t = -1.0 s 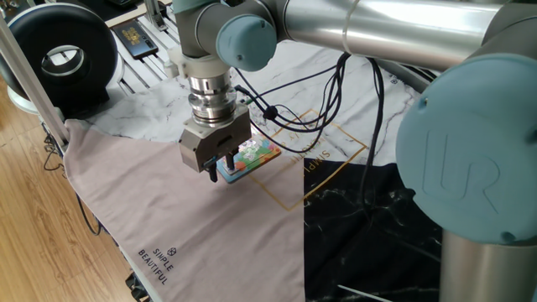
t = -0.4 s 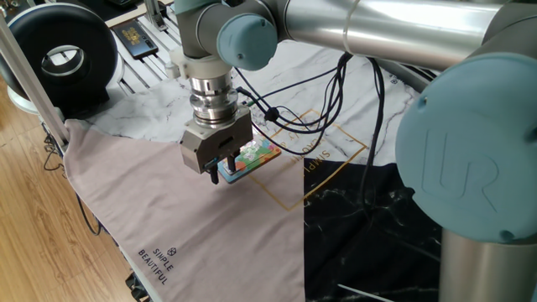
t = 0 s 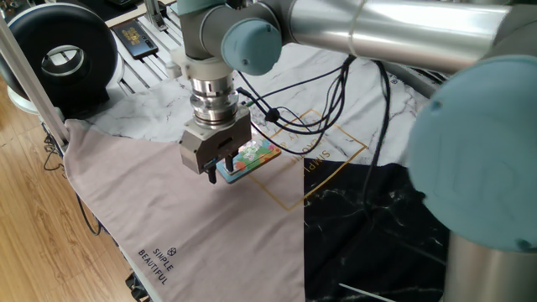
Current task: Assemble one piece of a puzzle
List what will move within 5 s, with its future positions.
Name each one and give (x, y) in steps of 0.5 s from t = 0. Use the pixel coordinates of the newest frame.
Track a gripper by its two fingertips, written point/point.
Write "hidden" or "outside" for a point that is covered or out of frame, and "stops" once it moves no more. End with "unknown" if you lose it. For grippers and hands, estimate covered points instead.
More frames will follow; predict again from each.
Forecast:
gripper: (216, 179)/(232, 169) (217, 178)/(233, 167) (212, 173)/(228, 162) (213, 177)/(229, 166) (214, 179)/(230, 169) (215, 180)/(231, 169) (215, 180)/(231, 169) (214, 179)/(230, 169) (215, 177)/(231, 167) (220, 161)/(235, 151) (243, 123)/(245, 121)

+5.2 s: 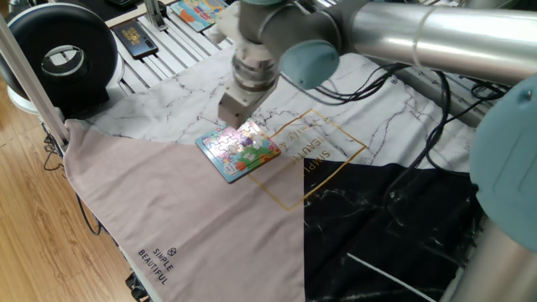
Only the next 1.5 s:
gripper: (246, 116)/(248, 114) (242, 113)/(244, 112) (250, 117)/(252, 115) (264, 119)/(265, 117)

